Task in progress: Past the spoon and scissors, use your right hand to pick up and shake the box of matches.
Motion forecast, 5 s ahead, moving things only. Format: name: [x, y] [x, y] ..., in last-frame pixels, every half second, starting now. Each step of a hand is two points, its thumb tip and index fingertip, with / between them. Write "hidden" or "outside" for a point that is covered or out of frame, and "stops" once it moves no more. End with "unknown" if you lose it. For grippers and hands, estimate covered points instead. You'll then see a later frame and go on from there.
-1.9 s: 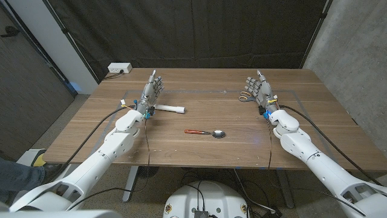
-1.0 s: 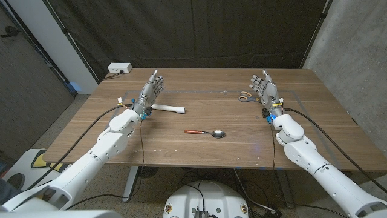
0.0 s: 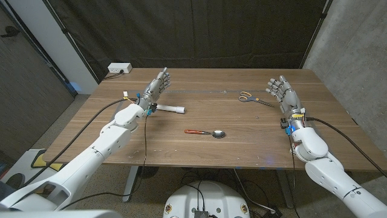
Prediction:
left robot hand: [166, 68]/[169, 74] [172, 67]/[173, 73] [173, 67]/[173, 72] [173, 67]/[174, 71] [175, 66]/[176, 71] [181, 65]/[181, 70] [184, 64]/[185, 68] [187, 62]/[187, 67] [190, 60]/[189, 65] stops
right robot hand: [281, 76]/[271, 79] [288, 78]/[278, 81] [294, 81]/[283, 83] [301, 87]/[289, 88] [309, 95]/[298, 96] [316, 104]/[307, 104] [320, 113]/[315, 112] [317, 120]/[319, 117] [314, 126]/[322, 122] [307, 130]/[319, 124] [303, 134]/[315, 125]

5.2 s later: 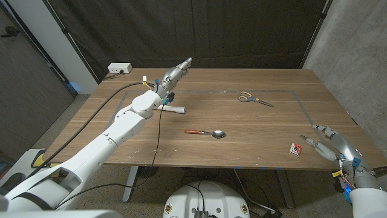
right robot hand: [301, 136]/[313, 126] [297, 140]/[308, 129] [294, 145]/[305, 133] [293, 147]/[303, 135] [292, 149]/[302, 136] [291, 151]/[300, 137] [291, 152]/[299, 138] [291, 153]/[298, 139] [291, 153]/[298, 139] [290, 154]/[296, 139] [290, 154]/[295, 141]

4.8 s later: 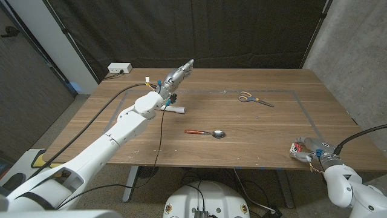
red and white matchbox: [296, 149] [295, 148] [294, 147] [293, 146] [293, 140] [292, 126] [287, 112] [282, 101] [277, 92] [267, 87] [254, 88]
left robot hand: [193, 60]/[192, 65] [193, 60]/[192, 65] [192, 61]/[191, 66] [190, 61]/[189, 66] [188, 60]/[188, 65] [186, 57]/[186, 63] [183, 57]/[183, 62] [182, 59]/[183, 64] [181, 60]/[182, 65] [178, 62]/[179, 67] [174, 63]/[177, 68]
right robot hand: [290, 154]/[295, 140] [290, 154]/[294, 142] [288, 152]/[294, 141] [287, 150]/[293, 140] [288, 144]/[293, 134] [287, 130]/[292, 120] [284, 116]/[288, 107] [280, 105]/[284, 96] [275, 96]/[278, 88] [264, 90]/[268, 83] [252, 92]/[254, 83]

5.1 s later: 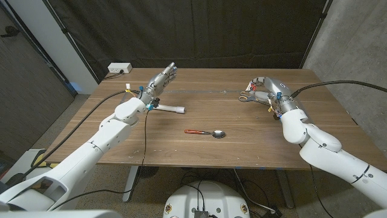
red and white matchbox: [251, 88] [253, 86] [257, 83] [261, 79] [254, 77] [244, 75] [237, 78] [232, 81] [235, 78] [247, 78] [255, 80]
left robot hand: [174, 63]/[176, 68] [170, 64]/[173, 69] [167, 65]/[170, 70] [164, 66]/[167, 71] [163, 67]/[167, 71] stops
right robot hand: [249, 93]/[250, 84] [251, 89]/[252, 83] [256, 83]/[254, 82] [261, 77]/[257, 81] [253, 75]/[251, 76] [243, 75]/[245, 71] [236, 80]/[238, 73] [231, 85]/[233, 77] [234, 80]/[235, 74] [246, 76]/[246, 76] [256, 78]/[251, 82]

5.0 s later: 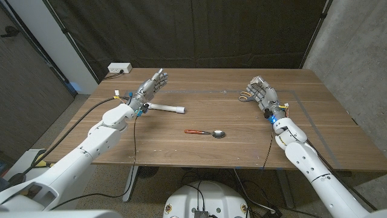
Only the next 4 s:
red and white matchbox: [255, 81] [250, 76] [237, 75] [227, 81] [232, 80] [243, 79] [253, 77] [253, 77] [246, 76]
right robot hand: [256, 79]/[251, 82] [249, 74]/[247, 75] [235, 75]/[237, 72] [225, 84]/[228, 77] [231, 82]/[232, 76] [242, 79]/[241, 77] [254, 76]/[249, 79] [253, 75]/[250, 77] [246, 76]/[246, 74]

